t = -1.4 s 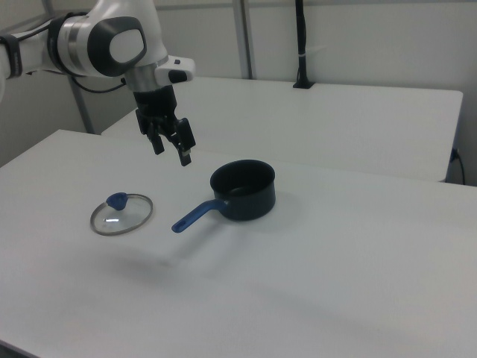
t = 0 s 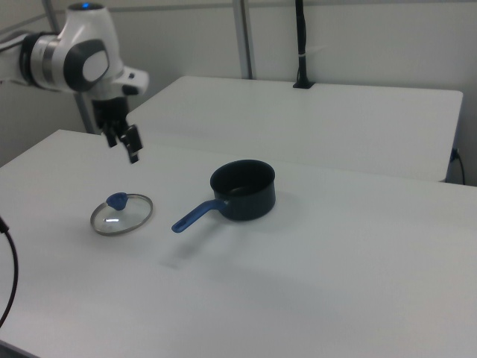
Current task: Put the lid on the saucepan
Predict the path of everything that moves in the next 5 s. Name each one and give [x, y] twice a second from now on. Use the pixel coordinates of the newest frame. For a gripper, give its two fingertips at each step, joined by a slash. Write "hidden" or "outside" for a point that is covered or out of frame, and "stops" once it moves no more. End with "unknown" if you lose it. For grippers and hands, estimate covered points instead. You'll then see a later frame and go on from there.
glass lid with blue knob: [121, 213] [121, 213] [121, 213] [124, 209] [127, 205] [134, 191] [169, 178] [224, 178] [233, 174] [238, 170] [241, 168]
gripper: [135, 161]/[115, 147] [113, 195]/[97, 183] [121, 207]/[107, 195] [126, 209]/[114, 198] [130, 203]/[121, 194] [136, 182]/[128, 173] [172, 165]/[164, 156] [231, 170]/[223, 158] [242, 169]/[235, 156] [244, 165]/[239, 150] [241, 166]/[237, 150]

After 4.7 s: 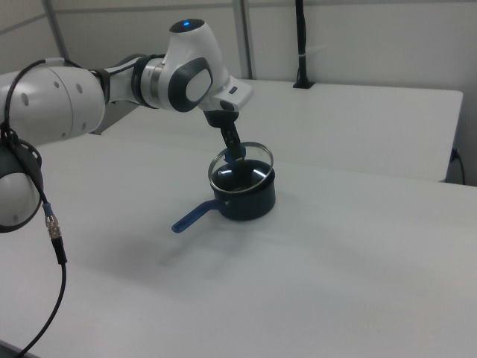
gripper: [242, 164]/[238, 149] [241, 168]/[238, 153] [244, 164]/[241, 149] [242, 170]/[239, 155] [241, 171]/[238, 155] [242, 172]/[238, 157] [241, 180]/[237, 166] [239, 184]/[233, 166] [208, 173]/[196, 157] [170, 168]/[144, 159] [163, 170]/[133, 164]

